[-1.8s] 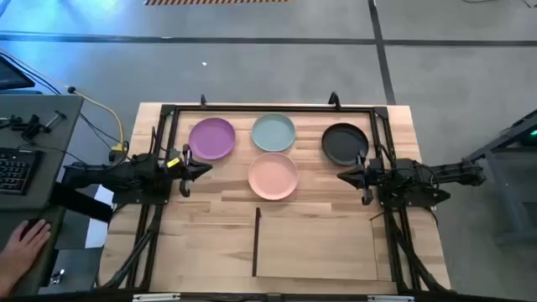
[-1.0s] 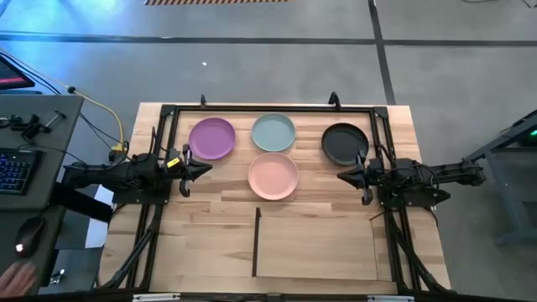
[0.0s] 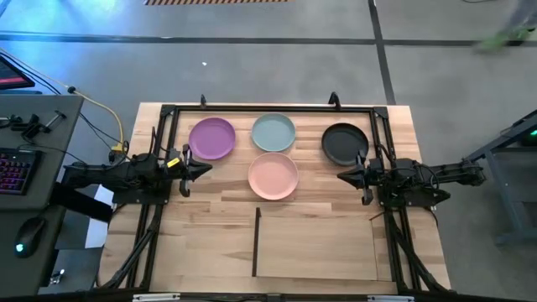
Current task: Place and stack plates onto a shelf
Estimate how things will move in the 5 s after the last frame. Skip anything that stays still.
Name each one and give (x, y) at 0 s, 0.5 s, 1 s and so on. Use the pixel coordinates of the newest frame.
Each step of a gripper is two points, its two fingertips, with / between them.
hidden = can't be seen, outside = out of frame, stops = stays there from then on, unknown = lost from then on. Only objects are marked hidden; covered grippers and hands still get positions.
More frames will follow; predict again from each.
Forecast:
robot's right gripper: (338, 176)/(338, 176) (338, 176)/(338, 176) (338, 176)/(338, 176) (338, 176)/(338, 176) (338, 176)/(338, 176) (338, 176)/(338, 176) (338, 176)/(338, 176) (338, 176)/(338, 176) (338, 176)/(338, 176) (345, 166)/(345, 166) (364, 141)/(364, 141)

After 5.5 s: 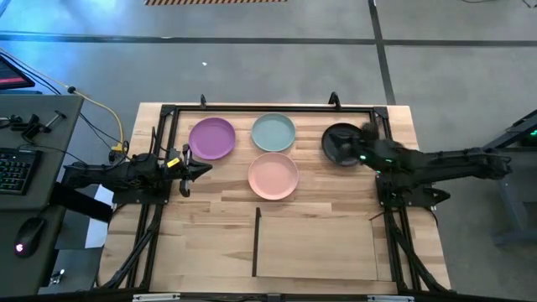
teal plate: (274, 133) (274, 133) (274, 133) (274, 133) (276, 133) (279, 132) (305, 127) (324, 150) (322, 190) (331, 230) (340, 251)
pink plate: (274, 176) (274, 176) (274, 176) (274, 176) (274, 176) (274, 189) stops
robot's right gripper: (327, 132)/(327, 132) (300, 133)/(307, 133) (289, 140)/(295, 140) (291, 139)/(297, 140) (293, 141)/(296, 141) (300, 127)/(300, 127) (325, 117)/(325, 117) (348, 131)/(348, 131) (337, 170)/(337, 170) (335, 209)/(335, 209) (340, 228)/(340, 228)

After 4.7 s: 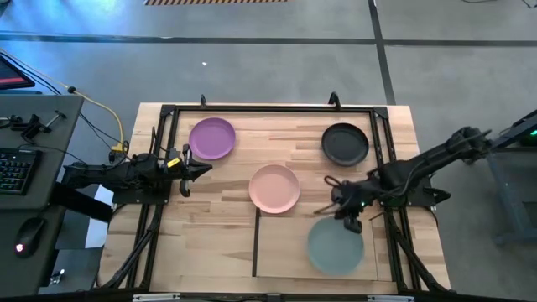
teal plate: (335, 246) (344, 254) (346, 251) (347, 251) stops
robot's right gripper: (336, 218)/(336, 218) (344, 227)/(344, 227) (348, 224)/(348, 224) (349, 227)/(350, 221) (322, 226)/(322, 215) (314, 244)/(311, 234) (315, 244)/(315, 243) (318, 238)/(318, 238) (316, 191)/(316, 191) (317, 174)/(317, 174) (319, 172)/(319, 172)

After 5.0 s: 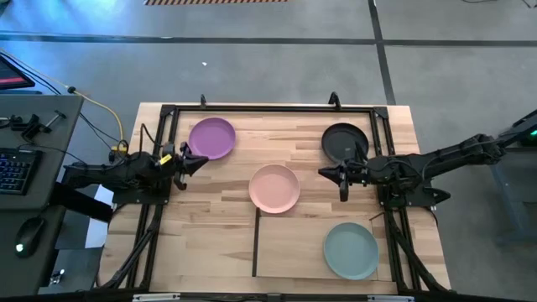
purple plate: (212, 138) (212, 138) (212, 138) (212, 138) (212, 138) (213, 138) (209, 138) (209, 136) (239, 126) (259, 139) (271, 155)
robot's left gripper: (209, 159)/(209, 159) (211, 136)/(211, 136) (220, 126)/(223, 131) (213, 133)/(221, 137) (213, 151)/(220, 156) (211, 155)/(218, 161) (214, 155)/(216, 157) (215, 150)/(215, 150) (238, 138)/(238, 138) (251, 164)/(251, 164) (260, 178)/(260, 178)
robot's right gripper: (319, 172)/(319, 172) (319, 171)/(319, 171) (324, 150)/(324, 150) (333, 140)/(333, 140) (329, 144)/(329, 144) (329, 144)/(329, 144) (329, 144)/(329, 144) (330, 141)/(330, 141) (320, 143)/(321, 143) (301, 147)/(303, 149) (294, 152)/(298, 156)

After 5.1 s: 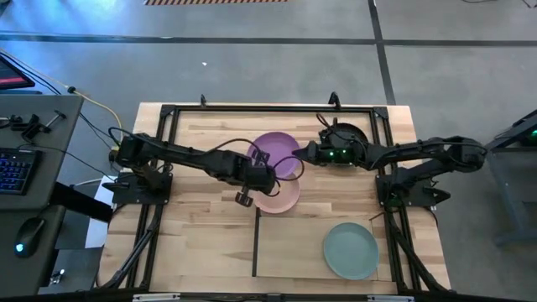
purple plate: (274, 156) (276, 154) (274, 149) (286, 142) (307, 154) (301, 193) (297, 216) (294, 236) (292, 245) stops
robot's left gripper: (262, 178)/(262, 178) (265, 177)/(265, 177) (265, 172)/(264, 176) (244, 143)/(246, 151) (230, 133)/(233, 139) stops
robot's right gripper: (292, 152)/(296, 156) (291, 150)/(293, 153) (292, 149)/(293, 150) (302, 139)/(302, 140) (323, 147)/(323, 147) (314, 180)/(314, 180) (309, 208)/(309, 208) (300, 216)/(300, 215) (300, 222)/(302, 215) (316, 198)/(319, 189) (315, 163)/(317, 157)

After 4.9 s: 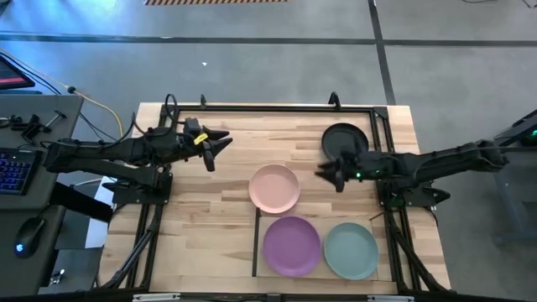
pink plate: (274, 189) (274, 189) (274, 189) (274, 189) (274, 189) (274, 189) (277, 188) (285, 185) (295, 179) (305, 172) (313, 166)
robot's right gripper: (315, 173)/(318, 168) (316, 153)/(317, 146) (315, 153)/(317, 147) (310, 157)/(312, 151) (303, 165)/(311, 160) (296, 184)/(304, 180) (295, 185)/(301, 182) (299, 178)/(300, 178) (321, 158)/(321, 158) (334, 163)/(334, 163) (332, 160)/(332, 160)

